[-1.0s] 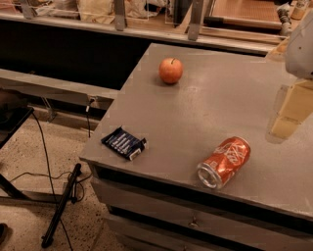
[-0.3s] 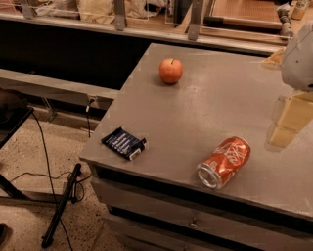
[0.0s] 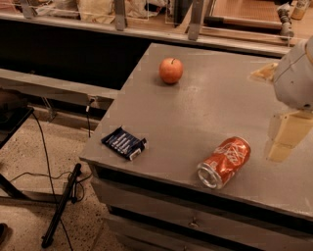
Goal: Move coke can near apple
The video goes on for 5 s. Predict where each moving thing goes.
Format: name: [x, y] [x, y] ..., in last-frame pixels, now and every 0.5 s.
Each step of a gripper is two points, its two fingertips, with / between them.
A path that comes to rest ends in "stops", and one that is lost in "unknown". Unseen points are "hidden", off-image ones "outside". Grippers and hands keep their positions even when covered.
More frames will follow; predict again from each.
red coke can: [224, 162] [224, 162] [224, 162] [224, 162] [220, 159] [217, 152] [228, 126] [240, 98] [246, 82] [236, 81] [212, 80]
robot gripper with yellow fingers: [250, 76]/[272, 160] [227, 94]/[263, 177] [211, 108]/[254, 185] [206, 118]/[247, 187] [209, 128]/[235, 177] [212, 133]/[229, 167] [228, 110]/[240, 142] [244, 82]/[251, 113] [249, 67]/[256, 99] [239, 65]/[245, 97] [214, 64]/[220, 95]

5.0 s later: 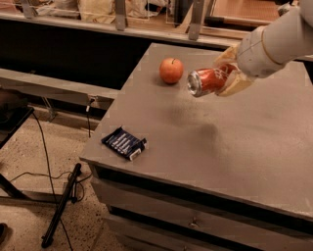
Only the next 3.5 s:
red coke can: [212, 80] [198, 84] [196, 83] [197, 85] [199, 86] [200, 88] stops
robot gripper with yellow fingers: [214, 64]/[220, 95] [198, 68]/[205, 97] [195, 67]/[202, 95] [195, 59]/[205, 101] [194, 52]/[208, 106] [195, 45]/[210, 109] [197, 41]/[211, 106] [218, 24]/[226, 92]

